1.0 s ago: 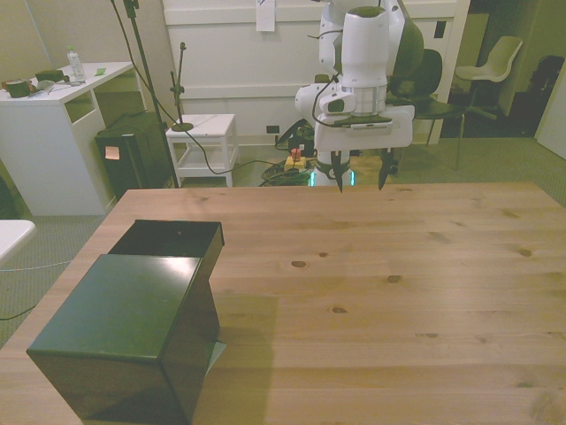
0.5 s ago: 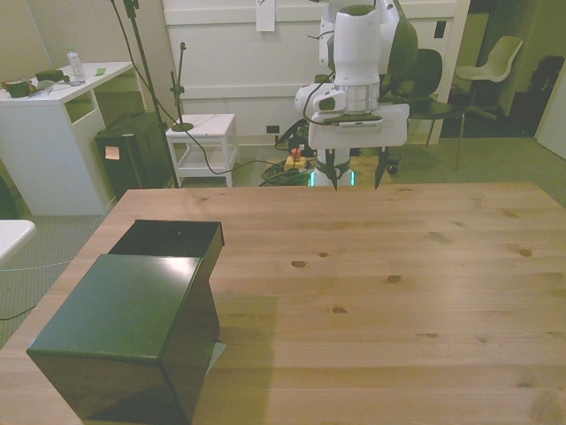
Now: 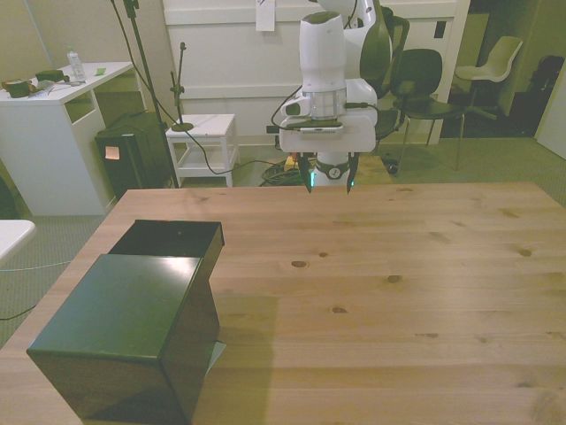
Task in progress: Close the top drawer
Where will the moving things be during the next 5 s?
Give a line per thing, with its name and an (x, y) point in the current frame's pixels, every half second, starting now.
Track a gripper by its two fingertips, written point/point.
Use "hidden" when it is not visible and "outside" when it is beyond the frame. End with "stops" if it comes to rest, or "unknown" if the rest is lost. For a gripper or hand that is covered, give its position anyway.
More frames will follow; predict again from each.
dark green metal drawer: (159, 267) (159, 267) (159, 267) (159, 267) (159, 267) (159, 267) (159, 267) (158, 269) (152, 279) (144, 291) (136, 304)
gripper: (313, 189)/(347, 190) (275, 199)/(310, 203) (239, 207)/(270, 214) (211, 212)/(241, 222) (199, 216)/(231, 226) (200, 218)/(224, 226) (197, 223)/(209, 227) (197, 235)/(198, 235) (191, 239)/(191, 239) (182, 248)/(182, 248) (177, 261)/(177, 261)

